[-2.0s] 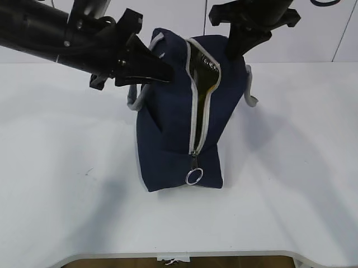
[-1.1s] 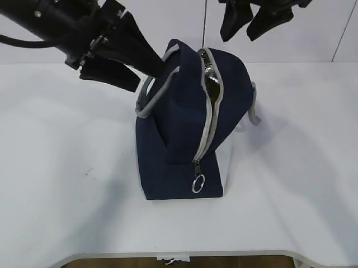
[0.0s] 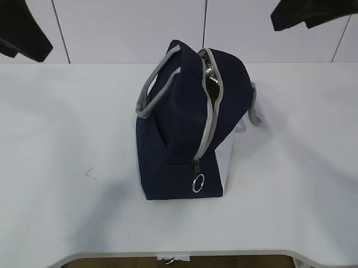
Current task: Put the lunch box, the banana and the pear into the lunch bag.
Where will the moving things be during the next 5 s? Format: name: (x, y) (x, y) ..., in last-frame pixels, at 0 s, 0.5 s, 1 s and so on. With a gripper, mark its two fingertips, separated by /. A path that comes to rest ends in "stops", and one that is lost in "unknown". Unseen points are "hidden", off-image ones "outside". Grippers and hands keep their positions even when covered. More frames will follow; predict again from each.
robot's left gripper: (16, 50)/(41, 54) outside/(9, 59) stops
robot's right gripper: (273, 27)/(301, 24) (281, 60)/(309, 56) (259, 83)/(285, 71) (237, 146)/(262, 129) (213, 193)/(234, 173) (194, 207)/(213, 188) (191, 196)/(211, 180) (181, 200)/(200, 183) (176, 196)/(195, 180) (178, 194)/(197, 180) (183, 192)/(196, 183)

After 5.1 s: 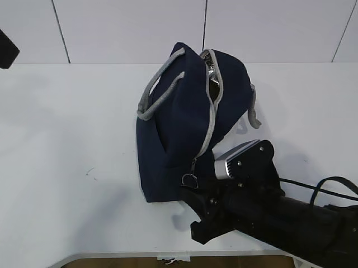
navy lunch bag: (189, 123) (189, 123) (189, 123) (189, 123) (191, 119) (192, 114) (190, 113) (188, 113) stops
robot's left gripper: outside/(9, 59) outside/(9, 59) outside/(13, 57) outside/(12, 56) outside/(17, 54) outside/(17, 54) (3, 107)/(22, 113) (20, 140)/(37, 151) (59, 128)/(74, 138) (115, 126)/(131, 138) (153, 111)/(171, 124)
robot's right gripper: (184, 192)/(196, 184) (189, 188)/(195, 184) (193, 188)/(193, 188) (202, 177)/(202, 177) (214, 152)/(214, 152) (209, 109)/(209, 109) (200, 85)/(200, 85) (201, 76)/(201, 76) (202, 76)/(202, 76) (199, 76)/(199, 76) (199, 78)/(199, 78)

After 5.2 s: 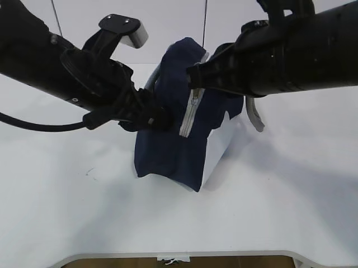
navy lunch bag: (187, 113) (186, 117) (186, 122) (188, 120) (186, 116) (186, 119) (186, 119) (185, 121) (183, 122) (181, 122) (179, 124)
robot's left gripper: (161, 114)/(172, 121) (162, 123)/(162, 123) (155, 133)/(155, 133) (156, 127)/(156, 127) (150, 114)/(150, 114) (151, 118)/(151, 118) (149, 123)/(149, 123) (147, 115)/(147, 115) (145, 118)/(145, 118) (142, 119)/(143, 119) (141, 117)/(141, 118)
robot's right gripper: (200, 79)/(200, 79) (200, 79)/(200, 79) (206, 66)/(206, 66) (217, 55)/(217, 55) (216, 46)/(216, 46) (202, 63)/(202, 63) (209, 54)/(209, 54) (238, 44)/(238, 44) (241, 29)/(241, 29) (230, 30)/(230, 30) (232, 30)/(232, 30)

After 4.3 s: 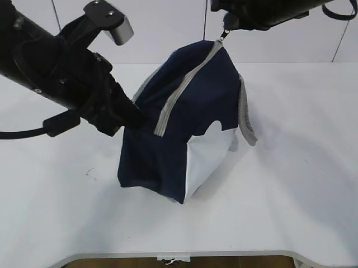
navy lunch bag: (182, 122) (180, 123) (178, 126) (178, 131) (178, 136) (175, 141) (172, 143) (163, 135) (156, 130) (153, 130) (151, 130)
robot's left gripper: (144, 119)/(144, 119) (141, 117)/(141, 118) (140, 118)/(140, 118) (140, 120)/(140, 120) (140, 118)/(147, 127) (149, 77)/(168, 82) (167, 88)/(184, 92) (165, 82)/(165, 82) (140, 52)/(141, 52) (136, 60)/(137, 60) (135, 56)/(135, 56)
robot's right gripper: (232, 25)/(232, 25) (235, 29)/(235, 29) (232, 35)/(232, 35) (229, 40)/(229, 40) (213, 49)/(213, 49) (202, 50)/(202, 50) (201, 47)/(201, 47) (200, 37)/(200, 37) (204, 32)/(204, 32) (219, 57)/(219, 57) (220, 83)/(220, 83)

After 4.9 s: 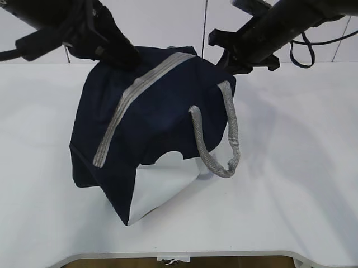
navy lunch bag: (151, 130) (149, 130) (147, 131) (145, 132) (150, 139) (155, 147) (158, 152) (159, 154) stops
robot's left gripper: (136, 59)/(136, 59) (133, 54)/(133, 54) (132, 59)/(132, 59) (131, 60)/(132, 61) (141, 72)/(141, 73) (155, 83)/(155, 83) (156, 87)/(160, 90) (117, 65)/(137, 75) (96, 61)/(117, 70) (3, 63)/(25, 76) outside
robot's right gripper: (221, 76)/(221, 76) (219, 88)/(219, 88) (219, 92)/(219, 92) (217, 88)/(217, 88) (214, 82)/(225, 85) (219, 70)/(236, 73) (233, 46)/(251, 48) (260, 21)/(281, 22) (289, 43)/(313, 43) (357, 83)/outside outside

